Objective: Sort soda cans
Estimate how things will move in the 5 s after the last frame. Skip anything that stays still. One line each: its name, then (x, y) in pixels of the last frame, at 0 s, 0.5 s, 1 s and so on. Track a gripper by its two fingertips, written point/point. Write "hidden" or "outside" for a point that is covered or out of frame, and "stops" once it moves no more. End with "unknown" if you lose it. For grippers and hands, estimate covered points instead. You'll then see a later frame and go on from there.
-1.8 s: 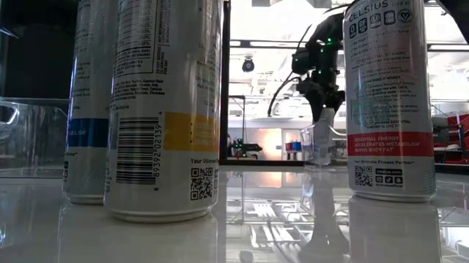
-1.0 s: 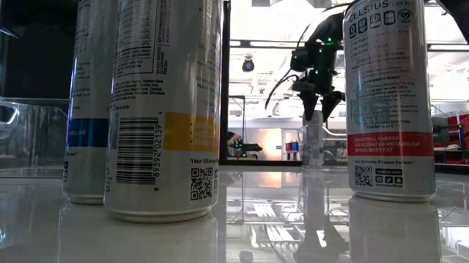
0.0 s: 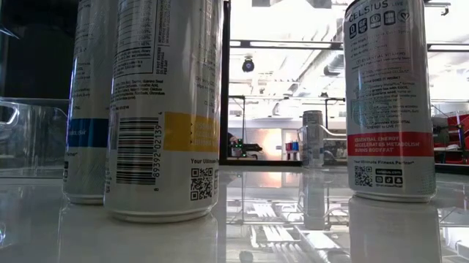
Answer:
white Celsius can with blue band: hidden hidden hidden hidden hidden hidden hidden (466, 111) (431, 112) (373, 113) (326, 117)
white Celsius can with red band: (389, 98) (389, 98) (389, 98) (389, 98) (389, 98) (389, 98) (396, 98) (402, 98) stops

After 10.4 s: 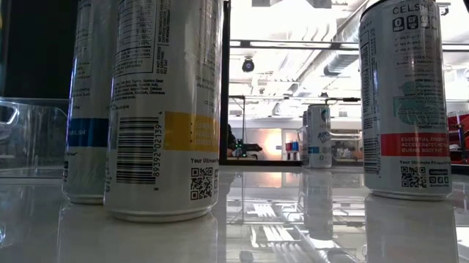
white Celsius can with yellow band: (165, 106) (165, 106) (165, 106) (165, 106) (152, 108) (146, 108) (140, 107) (140, 107) (208, 96) (260, 107) (253, 117)
right gripper: outside outside outside outside outside outside outside outside outside (239, 79)/(262, 75) (237, 88)/(259, 91)

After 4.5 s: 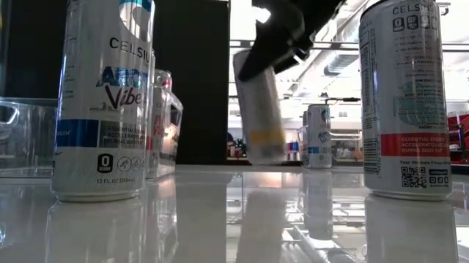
white Celsius can with yellow band: (260, 107) (253, 117) (246, 125) stops
left gripper: outside outside (218, 37)/(220, 15) (220, 37)/(223, 16) (228, 30)/(230, 9) (245, 21)/(244, 1) (257, 26)/(255, 4) (270, 31)/(267, 8) (259, 58)/(260, 40) (260, 77)/(248, 76) (259, 72)/(242, 77)
right gripper: (239, 79)/(262, 75) (237, 88)/(259, 91) (236, 95)/(256, 105) (236, 85)/(255, 100) (254, 45)/(265, 58) (298, 9)/(313, 0) (309, 8)/(323, 0) (320, 6)/(333, 0) (319, 6)/(333, 0) (318, 9)/(333, 0) (319, 19)/(336, 12)

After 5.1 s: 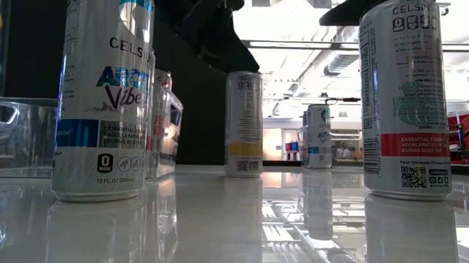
white Celsius can with yellow band: (244, 124) (243, 123) (245, 118) (246, 95) hidden hidden hidden hidden hidden hidden hidden
left gripper: (259, 70)/(242, 76) (251, 82)/(236, 85) (255, 75)/(237, 79) (240, 57)/(223, 60) (166, 49)/(148, 53) (137, 63)/(120, 66) (141, 79)/(121, 82) (143, 75)/(117, 77) outside outside outside
right gripper: (320, 21)/(337, 15) (319, 21)/(337, 15) (319, 21)/(337, 15) (319, 21)/(337, 15) (319, 21)/(337, 15) (319, 21)/(337, 15) (319, 21)/(337, 15) (311, 19)/(330, 12) (278, 11)/(297, 0) (256, 4)/(275, 0) outside

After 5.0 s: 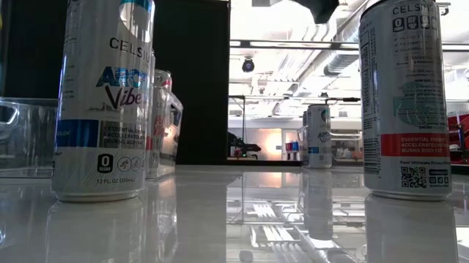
white Celsius Tropical Vibe can: hidden hidden hidden hidden hidden hidden hidden hidden (295, 111) (275, 121) (260, 127)
left gripper: outside outside outside outside outside outside outside outside (145, 54)/(125, 50) (149, 68)/(129, 65) (153, 76)/(133, 73)
right gripper: outside outside outside outside outside outside outside (402, 53)/(389, 36) (307, 85)/(303, 66) (285, 94)/(279, 77) (266, 101)/(264, 85)

